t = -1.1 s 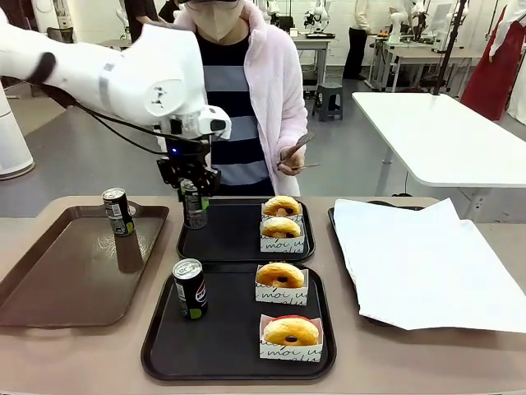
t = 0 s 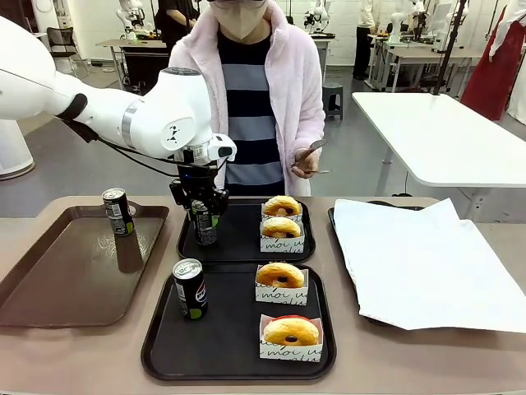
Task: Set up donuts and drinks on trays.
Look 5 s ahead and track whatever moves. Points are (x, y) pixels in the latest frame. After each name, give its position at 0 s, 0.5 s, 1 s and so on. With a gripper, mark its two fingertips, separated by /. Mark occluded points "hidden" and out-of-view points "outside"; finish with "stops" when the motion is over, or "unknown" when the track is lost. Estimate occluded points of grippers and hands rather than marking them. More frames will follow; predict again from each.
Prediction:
robot's left gripper: (218, 224)/(190, 217) (219, 215)/(189, 207) (215, 198)/(182, 191) (215, 199)/(182, 191) (191, 192)/(157, 185) (89, 199)/(48, 195) (92, 201)/(51, 197) (82, 176)/(54, 193) (1, 182)/outside outside outside

